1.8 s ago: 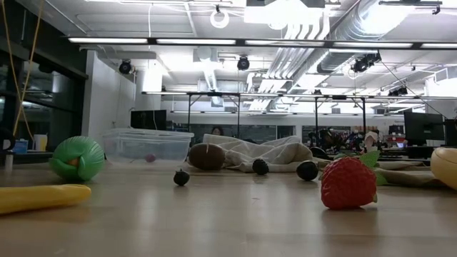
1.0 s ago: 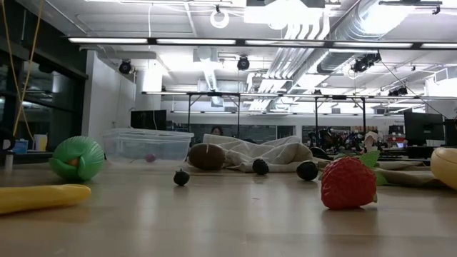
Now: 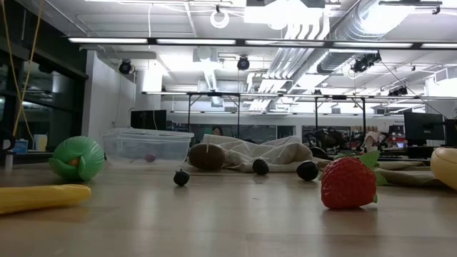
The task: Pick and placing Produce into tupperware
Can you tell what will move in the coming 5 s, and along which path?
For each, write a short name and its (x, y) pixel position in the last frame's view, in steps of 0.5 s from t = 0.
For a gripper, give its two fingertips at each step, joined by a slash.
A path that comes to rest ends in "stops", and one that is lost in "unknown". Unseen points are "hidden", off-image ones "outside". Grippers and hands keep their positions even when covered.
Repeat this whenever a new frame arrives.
small red fruit: hidden hidden hidden hidden (144, 96) (144, 107) (143, 125) (143, 143) (125, 155) (121, 157) (121, 157)
robot's left gripper: outside outside (198, 11)/(203, 14) (169, 61)/(173, 61) (147, 87)/(151, 84) (138, 116)/(143, 113) (134, 137)/(139, 135) (137, 141)/(143, 140) (140, 141)/(148, 137) (160, 111)/(164, 103) (162, 58)/(163, 50)

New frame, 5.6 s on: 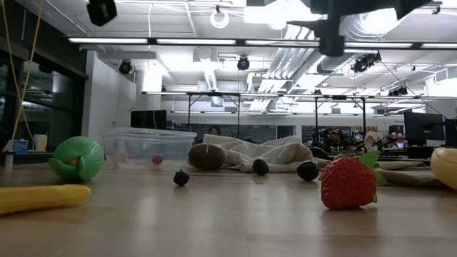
pale yellow squash: (456, 168) (456, 168) (456, 168) (456, 168) (456, 168) (456, 168) (456, 168) (456, 168) (456, 168) (437, 158) (368, 87)
robot's right gripper: outside/(287, 23) outside/(343, 21) (398, 19)/(436, 35) (439, 63)/outside (422, 109)/outside (403, 151)/outside (437, 171)/outside (450, 185)/outside outside (425, 168)/outside (305, 79)/(327, 90)

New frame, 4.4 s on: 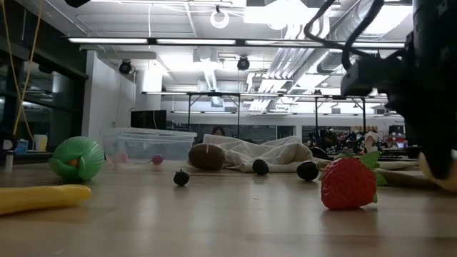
pale yellow squash: (448, 168) (368, 87) hidden hidden hidden hidden hidden hidden hidden hidden hidden
robot's right gripper: (440, 176)/outside (328, 97)/(351, 107) outside outside outside outside outside outside stops

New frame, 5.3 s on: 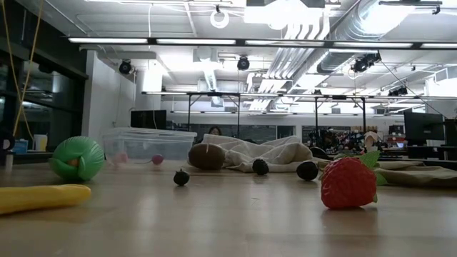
pale yellow squash: hidden hidden hidden hidden hidden hidden (184, 1) (173, 25) (156, 58) (151, 85) (147, 112)
robot's left gripper: outside outside outside outside outside outside outside (167, 36)/(168, 27) (143, 70)/(146, 64) (137, 97)/(140, 92) (136, 117)/(138, 113)
robot's right gripper: outside outside outside outside outside outside outside outside (210, 2)/(228, 25) (235, 31)/(257, 49) (237, 38)/(259, 54)

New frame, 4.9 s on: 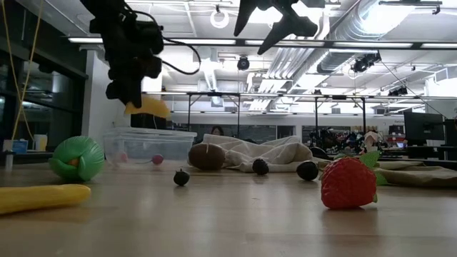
pale yellow squash: (147, 107) (149, 126) (149, 143) (145, 155) stops
robot's left gripper: (136, 112)/(139, 108) (140, 130)/(143, 127) (142, 136)/(147, 132) (144, 131)/(148, 126) (164, 83)/(165, 77) (182, 64)/(173, 58) (203, 84)/(194, 80) (204, 100)/(199, 96) (218, 101)/(216, 96) (221, 122)/(220, 119) (209, 145)/(207, 143)
robot's right gripper: (237, 38)/(259, 54) (237, 36)/(259, 53) (238, 37)/(260, 54) (240, 39)/(261, 55) (250, 30)/(269, 45) (293, 0)/(310, 16) (301, 4)/(319, 19) (313, 4)/(331, 16) outside/(348, 8) stops

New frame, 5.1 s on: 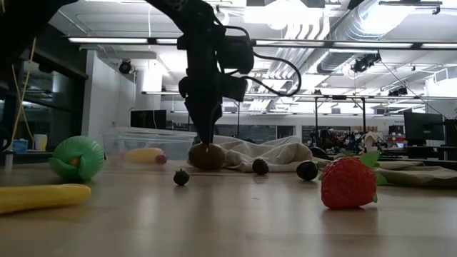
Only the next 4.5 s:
brown kiwi: (206, 156) (204, 156) (193, 157) (191, 157) (189, 157) (189, 157) (189, 156) (188, 155) (195, 145) (217, 113)
robot's left gripper: (209, 145)/(208, 144) (212, 149)/(210, 146) (202, 154)/(200, 152) (198, 155)/(195, 153) (195, 156)/(190, 154) (192, 156)/(186, 154) (192, 155)/(187, 153) (193, 156)/(187, 152) (193, 156)/(185, 151) (224, 112)/(218, 104)

